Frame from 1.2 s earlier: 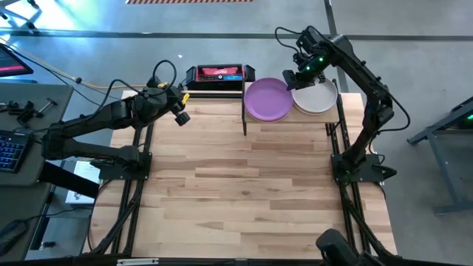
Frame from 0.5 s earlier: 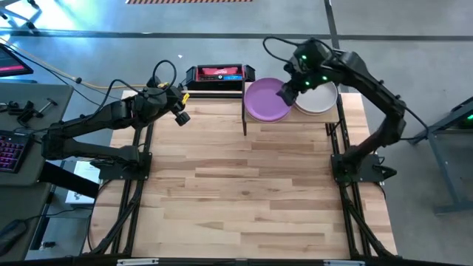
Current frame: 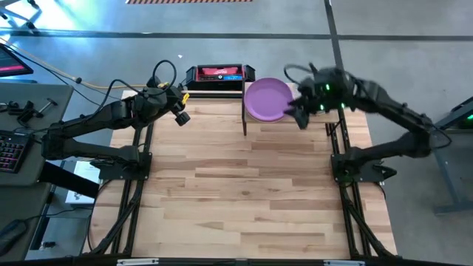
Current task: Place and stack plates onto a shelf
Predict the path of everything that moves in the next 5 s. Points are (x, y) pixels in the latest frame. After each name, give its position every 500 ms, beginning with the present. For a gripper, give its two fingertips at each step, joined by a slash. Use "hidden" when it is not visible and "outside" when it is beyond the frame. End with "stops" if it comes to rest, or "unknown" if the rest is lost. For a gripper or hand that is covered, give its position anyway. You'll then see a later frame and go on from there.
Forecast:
robot's left gripper: (183, 89)/(186, 93) (183, 89)/(186, 93) (185, 85)/(190, 89) (189, 101)/(193, 105) (185, 121)/(187, 125) (180, 137)/(181, 142) (184, 160)/(182, 165) stops
robot's right gripper: (283, 110)/(287, 103) (297, 134)/(298, 127) (301, 137)/(303, 130) (302, 142)/(303, 135) (300, 145)/(301, 138) (300, 150)/(300, 143) (299, 152)/(299, 146) (299, 146)/(301, 140) (299, 148)/(301, 143) (299, 153)/(300, 147) (300, 159)/(300, 153)

